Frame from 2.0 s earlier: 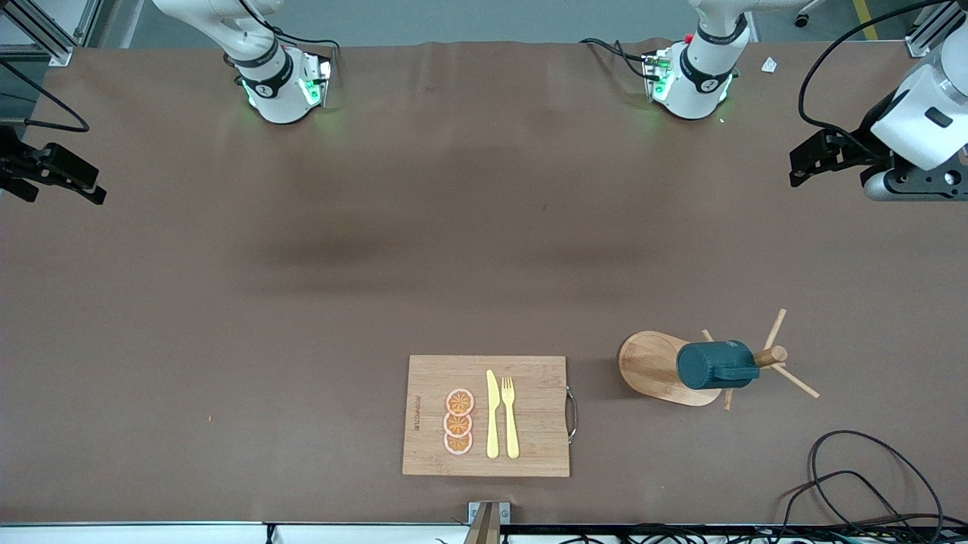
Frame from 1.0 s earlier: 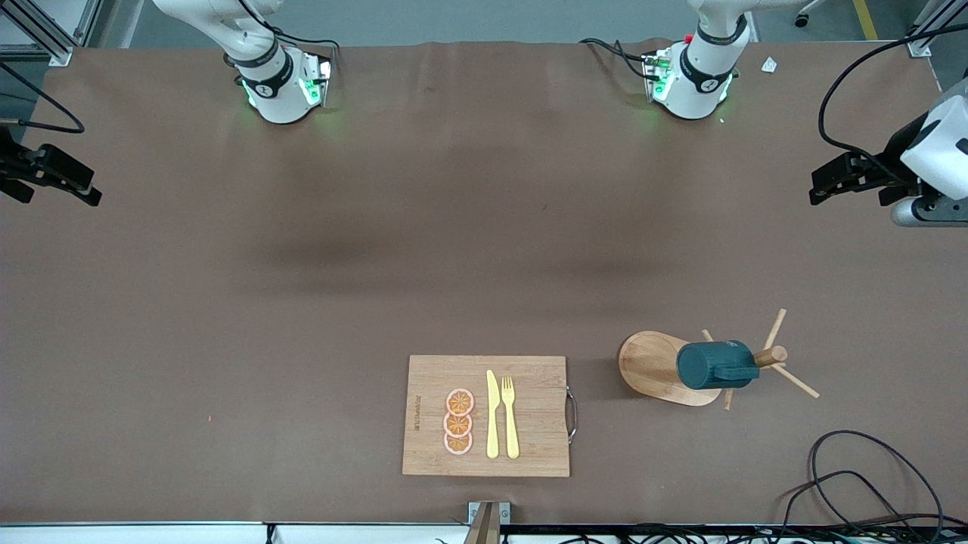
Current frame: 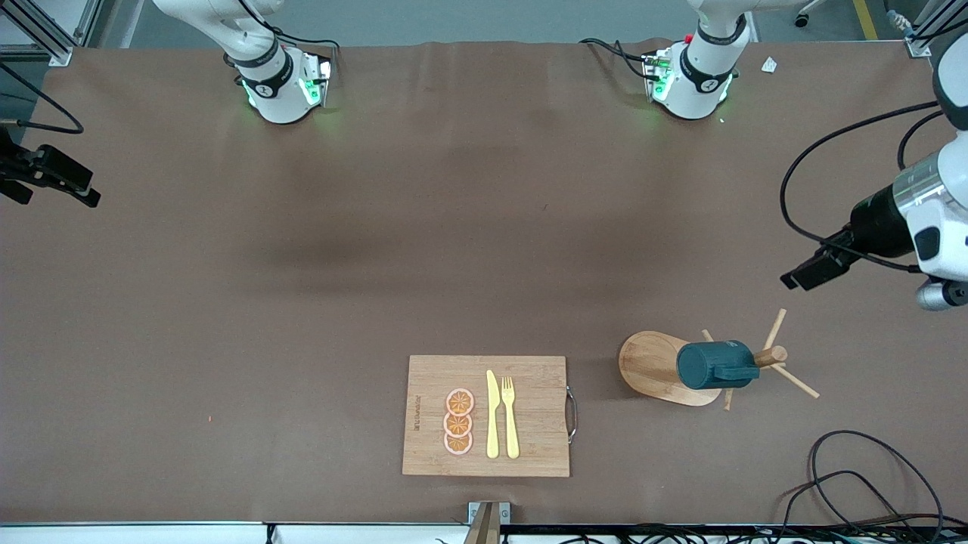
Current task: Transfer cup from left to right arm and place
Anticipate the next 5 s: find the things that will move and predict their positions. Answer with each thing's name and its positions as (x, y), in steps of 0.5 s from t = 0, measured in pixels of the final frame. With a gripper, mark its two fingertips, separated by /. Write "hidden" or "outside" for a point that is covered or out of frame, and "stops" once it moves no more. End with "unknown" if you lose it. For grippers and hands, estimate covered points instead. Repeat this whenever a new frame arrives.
dark teal cup: (717, 364) (717, 364) (716, 365) (716, 366) (708, 366) (691, 363) (674, 360) (637, 349) (570, 324) (502, 300) (483, 280)
robot's left gripper: (787, 284)/(822, 250) (786, 356)/(783, 302) (762, 385)/(746, 331) (741, 391)/(727, 339) (724, 395)/(713, 346) (721, 394)/(710, 350) (712, 399)/(702, 353) (613, 364)/(629, 326) (528, 337)/(563, 316) (482, 307)/(517, 291) (467, 289)/(500, 276)

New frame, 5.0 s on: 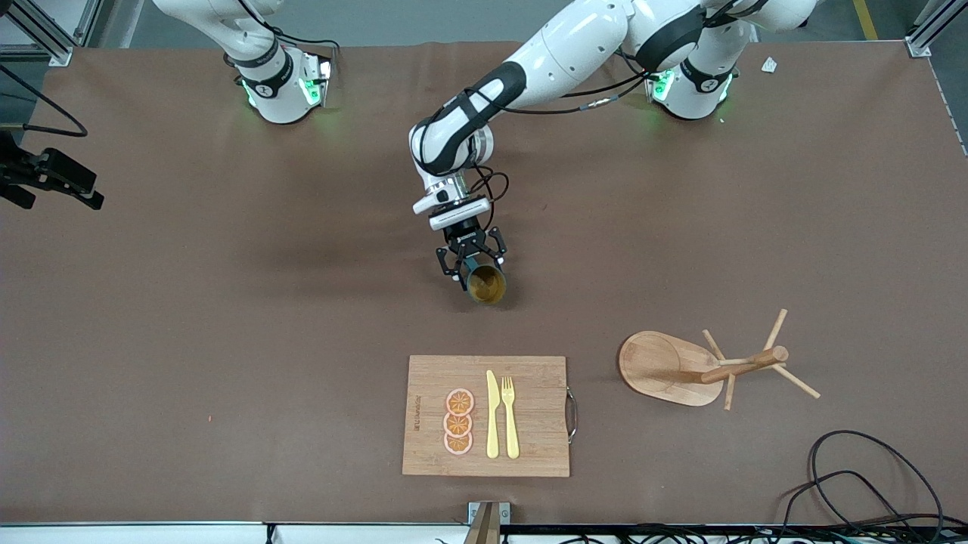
dark teal cup: (482, 280) (480, 271) (479, 270) (479, 270) (479, 270) (479, 270) (479, 270) (479, 270) (479, 270) hidden (408, 320)
robot's left gripper: (467, 289)/(500, 276) (460, 256)/(494, 241) (437, 182)/(469, 162) (454, 155)/(491, 125) (569, 208)/(608, 169) (699, 255)/(743, 219) (772, 267)/(822, 237) (777, 250)/(837, 233) (811, 224)/(877, 216) (816, 201)/(883, 194) (818, 181)/(886, 176)
robot's right gripper: (35, 203)/(98, 204) (36, 204)/(99, 205) (36, 204)/(99, 205) (54, 197)/(116, 196) (160, 224)/(213, 225) (342, 225)/(388, 245) (445, 253)/(482, 278) (475, 262)/(509, 284) (485, 265)/(511, 280) (493, 276)/(497, 278) (451, 297)/(453, 297)

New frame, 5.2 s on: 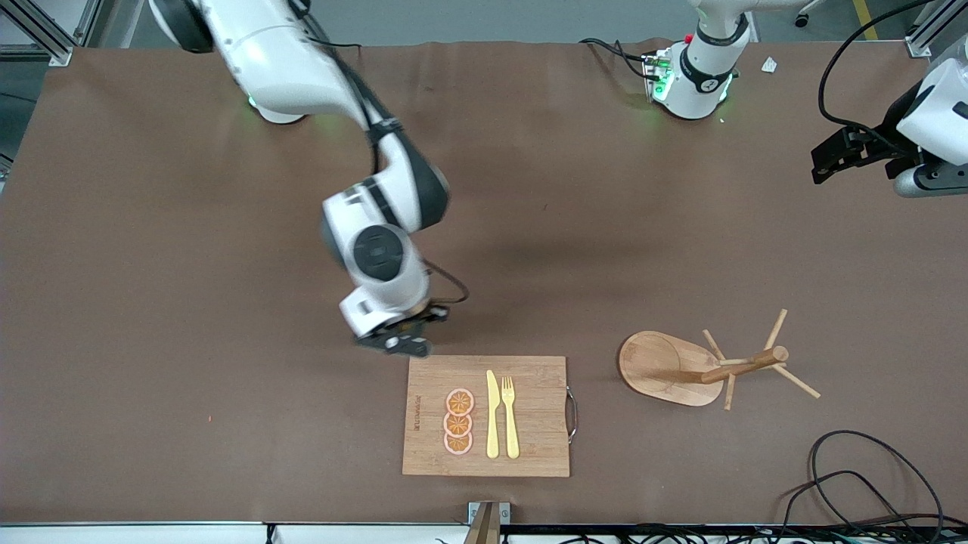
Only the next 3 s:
dark teal cup: (408, 320) (279, 355) (227, 361) stops
robot's right gripper: (414, 320)/(415, 320) (277, 356)/(279, 356) (235, 357)/(237, 357) (227, 354)/(230, 353) (202, 363)/(236, 354) (141, 357)/(194, 345) (75, 273)/(134, 275)

